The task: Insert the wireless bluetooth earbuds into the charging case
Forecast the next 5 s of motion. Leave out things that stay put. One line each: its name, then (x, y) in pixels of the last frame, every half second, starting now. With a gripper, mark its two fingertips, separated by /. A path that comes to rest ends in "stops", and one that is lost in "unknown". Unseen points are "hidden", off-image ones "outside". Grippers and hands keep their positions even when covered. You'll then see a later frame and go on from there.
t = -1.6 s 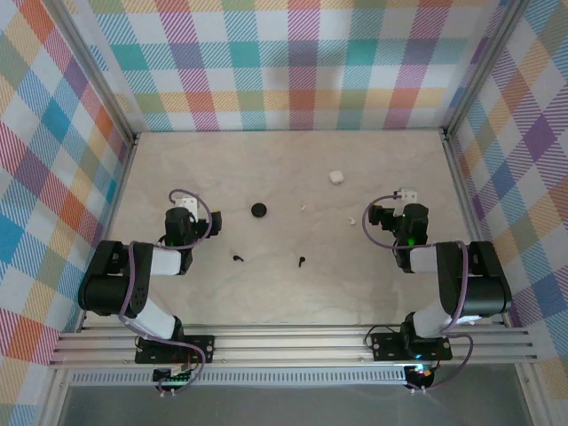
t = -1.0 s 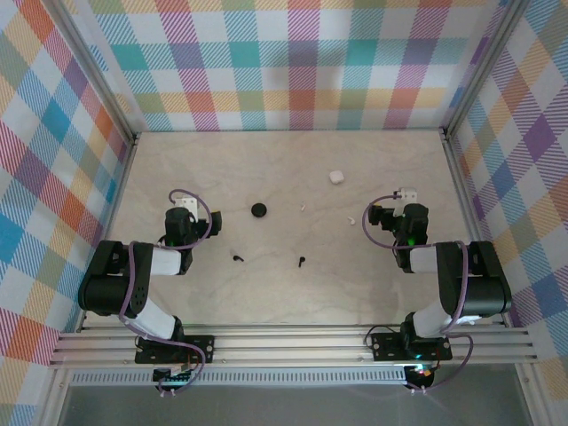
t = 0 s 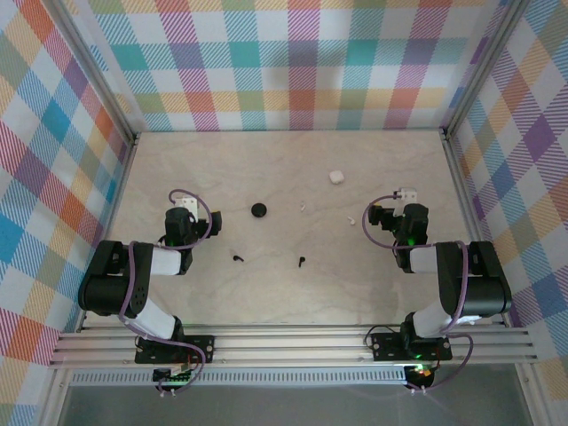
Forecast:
white charging case: (336, 177) (336, 177) (336, 177) (336, 177) (336, 177) (336, 177) (336, 178) (340, 208) (329, 219) stops
robot's left gripper: (184, 213)/(213, 212) (184, 210)/(213, 209) (188, 194)/(217, 191) (248, 214)/(272, 215) (259, 216)/(281, 217) (261, 219)/(282, 220) (258, 224)/(280, 225) (253, 228)/(276, 229) (255, 236)/(279, 237) (257, 237)/(282, 239) (262, 236)/(287, 240)
robot's right gripper: (377, 203)/(406, 204) (371, 200)/(400, 199) (358, 174)/(385, 175) (335, 169)/(361, 168) (327, 181)/(347, 177) (326, 182)/(348, 177) (327, 183)/(340, 180) (331, 211)/(345, 211) (317, 225)/(338, 226) (319, 207)/(341, 208) (324, 224)/(346, 230)

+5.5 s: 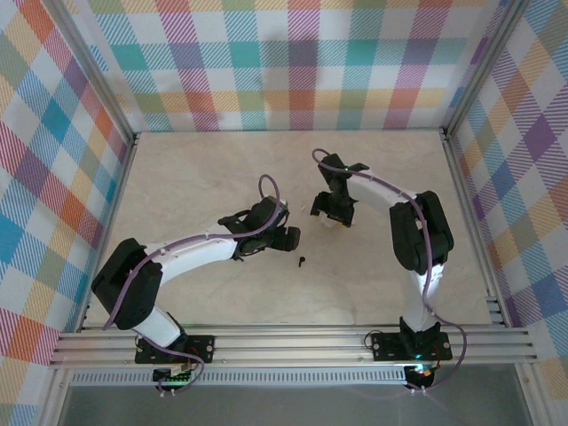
white charging case: (328, 219) (328, 219) (328, 220) (327, 218) (326, 216) (325, 214) (317, 187) (316, 182) (316, 182) (306, 173) (297, 164)
robot's left gripper: (267, 230)/(293, 236) (266, 230)/(293, 236) (263, 232)/(291, 238) (261, 232)/(289, 238) (259, 234)/(287, 239) (270, 219)/(295, 227) (287, 193)/(305, 201) (304, 186)/(314, 191) (312, 181)/(316, 184) (306, 176)/(308, 177) (291, 165)/(293, 166)
robot's right gripper: (318, 216)/(339, 223) (318, 214)/(336, 219) (321, 216)/(335, 219) (317, 220)/(337, 222) (321, 221)/(333, 220) (317, 214)/(329, 215) (310, 177)/(320, 183) (308, 173)/(317, 180) (309, 178)/(319, 185) (320, 166)/(335, 176) (319, 164)/(325, 168)

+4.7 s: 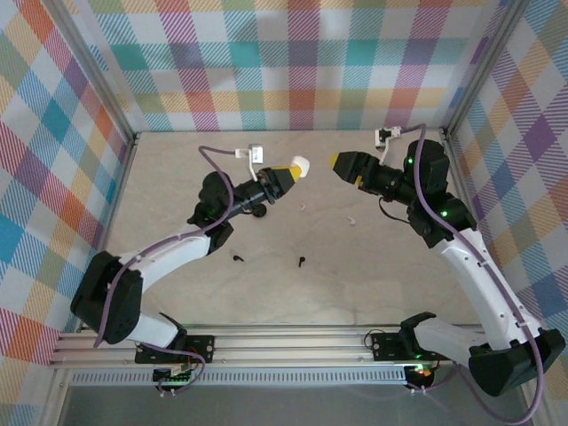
white charging case: (299, 166) (296, 163) (296, 166) (293, 170) (292, 178) (291, 187) (291, 191) (293, 191) (292, 188) (292, 190) (290, 203)
robot's left gripper: (297, 169)/(299, 169) (292, 166)/(293, 166) (295, 170)/(296, 171) (291, 173)/(292, 174) (272, 175)/(285, 182) (264, 198)/(277, 210) (283, 190)/(287, 198) (287, 189)/(289, 196) (290, 190)/(292, 195) (293, 193)/(293, 195) (290, 210)/(291, 213)
robot's right gripper: (330, 160)/(341, 165) (312, 163)/(317, 166) (301, 166)/(304, 168) (298, 167)/(298, 168) (296, 170)/(297, 168) (293, 187)/(294, 183) (294, 194)/(294, 190) (296, 190)/(296, 186) (295, 189)/(295, 186) (295, 188)/(295, 183) (291, 186)/(294, 179)

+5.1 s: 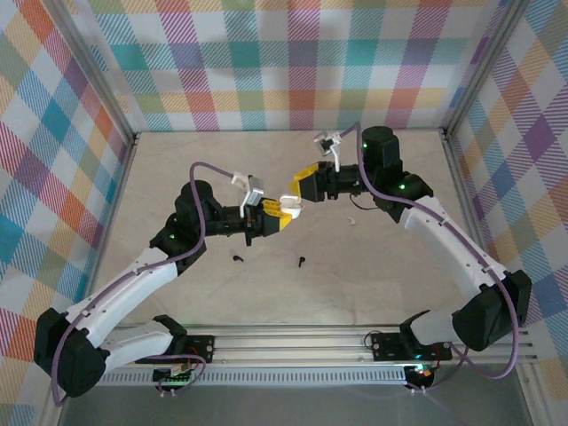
white charging case: (290, 207) (278, 220) (277, 222) (277, 224) stops
robot's left gripper: (289, 213)/(290, 216) (277, 225)/(279, 228) (276, 228)/(278, 231) (276, 230)/(277, 233) stops
robot's right gripper: (291, 186)/(295, 179) (316, 176)/(327, 176) (343, 213)/(351, 216) (346, 205)/(348, 206) (349, 212)/(350, 213) (347, 219)/(348, 219) (344, 216)/(346, 216) (342, 219)/(355, 227) (339, 219)/(351, 228) (343, 222)/(355, 230) (344, 218)/(355, 224)

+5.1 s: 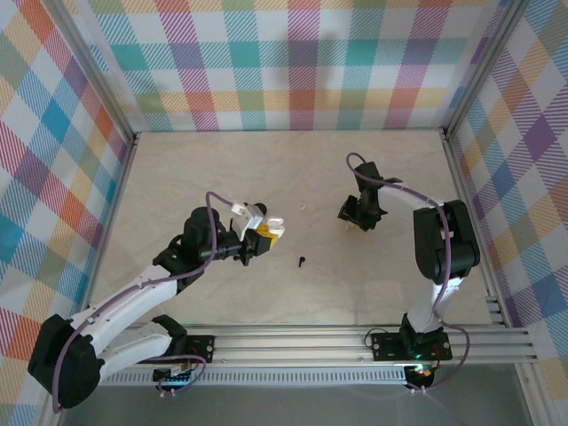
white charging case: (275, 227) (276, 227) (276, 227) (276, 228) (279, 224) (282, 219) (283, 218) (284, 210) (287, 203) (292, 201) (288, 199)
white earbud: (348, 226) (349, 227) (349, 227) (350, 228) hidden hidden hidden (326, 189) (312, 183) (300, 188) (296, 188)
robot's left gripper: (274, 233)/(276, 236) (275, 233)/(276, 236) (275, 233)/(276, 236) (275, 234)/(277, 236) (276, 231)/(278, 234) (284, 223)/(285, 225) (283, 223)/(285, 225) (283, 219)/(285, 222) (287, 210)/(289, 212) stops
robot's right gripper: (344, 219)/(355, 224) (347, 222)/(357, 227) (347, 224)/(356, 227) (349, 224)/(354, 226) (348, 216)/(352, 217) (346, 198)/(348, 199) (342, 209)/(343, 209) (336, 196)/(336, 196) (316, 183)/(317, 183) (304, 188)/(305, 188) (300, 189)/(301, 189)

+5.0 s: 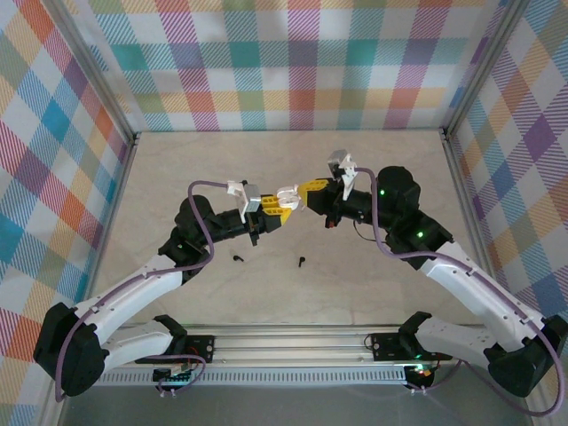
white charging case: (288, 199) (288, 197) (279, 200) (270, 211) (269, 215) (270, 217) stops
white earbud: (296, 188) (292, 187) (314, 181) hidden hidden hidden (339, 233) (339, 234) (338, 234) (335, 235) (334, 235)
robot's left gripper: (288, 205)/(290, 209) (289, 204)/(290, 207) (281, 205)/(283, 208) (270, 220)/(272, 223) (268, 222)/(271, 224) (271, 225)/(273, 227) stops
robot's right gripper: (301, 189)/(301, 189) (295, 188)/(296, 188) (313, 178)/(313, 177) (338, 220)/(338, 220) (337, 229)/(341, 229) (331, 226)/(342, 227) (344, 219)/(350, 221) (342, 227)/(347, 229) (340, 232)/(344, 233) (334, 231)/(339, 232) (330, 229)/(336, 230)

